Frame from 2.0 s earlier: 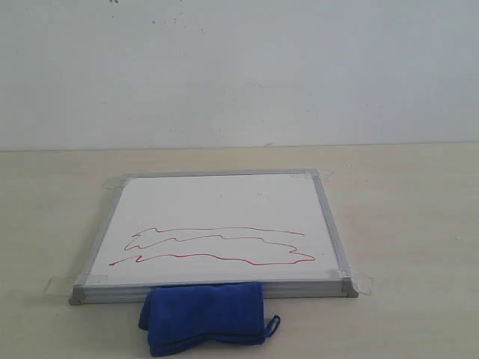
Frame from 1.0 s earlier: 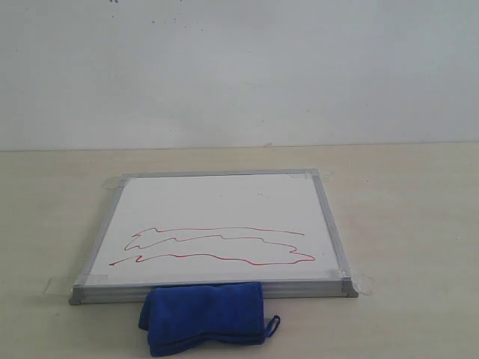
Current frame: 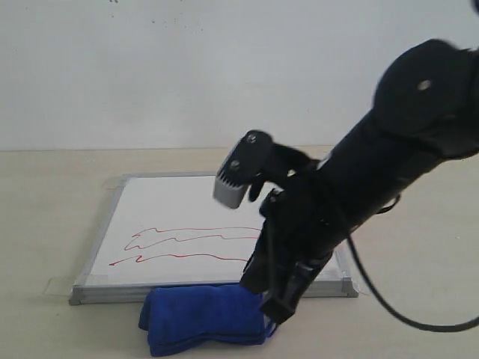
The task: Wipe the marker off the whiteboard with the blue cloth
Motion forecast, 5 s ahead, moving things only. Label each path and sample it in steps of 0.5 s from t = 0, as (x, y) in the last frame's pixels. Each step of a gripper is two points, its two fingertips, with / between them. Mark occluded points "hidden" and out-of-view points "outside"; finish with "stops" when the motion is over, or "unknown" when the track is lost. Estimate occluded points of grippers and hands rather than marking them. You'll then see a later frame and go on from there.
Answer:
blue cloth: (204, 317) (204, 317) (204, 317) (204, 318) (204, 318) (204, 319) (204, 318) (200, 302) (216, 228) (314, 185) (298, 220)
robot's right gripper: (249, 278)/(250, 273) (196, 330)/(204, 279) (186, 352)/(190, 285) (189, 357)/(194, 292) (188, 352)/(194, 287) (195, 358)/(201, 293) outside/(203, 301) (197, 345)/(200, 317) (193, 210)/(209, 190) (291, 192)/(308, 183) (281, 231)/(294, 220)

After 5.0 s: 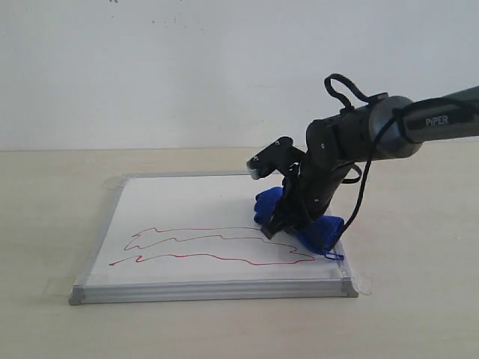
blue cloth: (298, 220) (261, 251) (264, 250) (266, 249) (266, 248) (266, 248) (266, 247) (262, 247) (247, 249) (235, 249) (224, 246)
robot's right gripper: (281, 231)/(294, 220) (248, 273)/(256, 257) (251, 265)/(263, 249) (248, 254)/(271, 226) (247, 257)/(270, 230) (252, 252)/(264, 238) (247, 267)/(268, 243) (253, 257)/(263, 246) (251, 244)/(260, 232) (254, 226)/(264, 216) (239, 242)/(249, 231)

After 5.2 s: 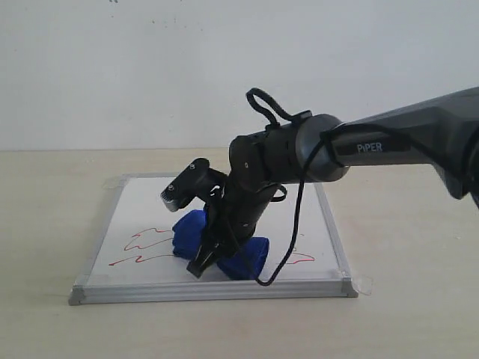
blue cloth: (220, 245) (276, 203) (242, 221) (278, 220) (292, 227) (270, 244) (263, 252) (281, 248) (271, 254) (286, 246) (286, 244)
robot's right gripper: (207, 264)/(217, 251) (262, 211)/(274, 204) (198, 256)/(208, 243) (275, 222)/(285, 212) (309, 240)/(320, 231) (263, 258)/(273, 247) (252, 277)/(259, 262) (302, 245)/(313, 235) (246, 288)/(255, 275) (290, 252)/(301, 243) (259, 272)/(269, 261)

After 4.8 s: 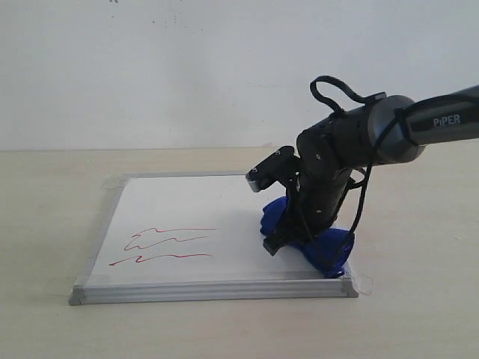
blue cloth: (307, 237) (254, 254) (300, 224) (274, 223) (259, 214) (216, 231) (198, 238) (184, 240) (171, 242) (174, 238) (204, 208)
robot's right gripper: (294, 251)/(305, 242) (246, 277)/(255, 266) (287, 236)/(298, 228) (213, 278)/(221, 265) (253, 210)/(263, 204) (176, 264)/(186, 253) (251, 214)/(261, 206) (168, 268)/(178, 256) (211, 218)/(221, 211) (162, 247)/(173, 238) (191, 218)/(202, 211)

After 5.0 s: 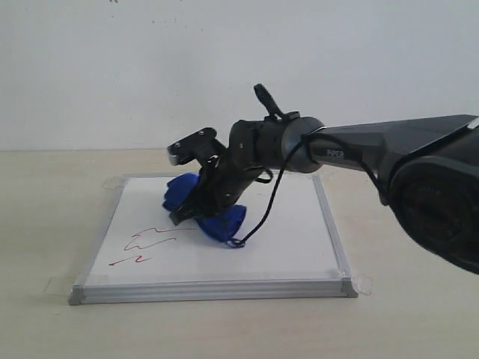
blue cloth: (204, 208) (162, 237) (175, 226) (174, 235) (212, 208) (163, 215) (181, 202) (123, 234) (128, 231) (141, 223) (127, 229)
robot's right gripper: (191, 218)/(202, 211) (146, 246)/(157, 238) (179, 219)/(190, 212) (142, 255)/(153, 245) (130, 247)/(142, 239) (159, 215)/(170, 208) (167, 208)/(178, 202) (103, 246)/(115, 237) (148, 216)/(159, 209) (132, 228)/(143, 221) (111, 241)/(122, 232)

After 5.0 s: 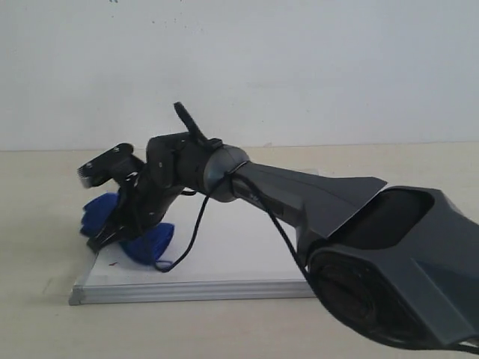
blue cloth: (127, 229) (148, 209) (120, 241) (123, 249) (152, 224) (137, 240) (119, 257) (172, 223) (199, 209) (163, 244) (159, 251)
robot's right gripper: (111, 241)/(122, 232) (141, 218)/(152, 210) (105, 252)/(115, 242) (100, 280)/(111, 269) (155, 221)/(165, 211) (101, 273)/(113, 261) (110, 267)/(121, 256) (156, 239)/(165, 228) (189, 216)/(198, 206) (141, 255)/(152, 245) (142, 258)/(153, 248)

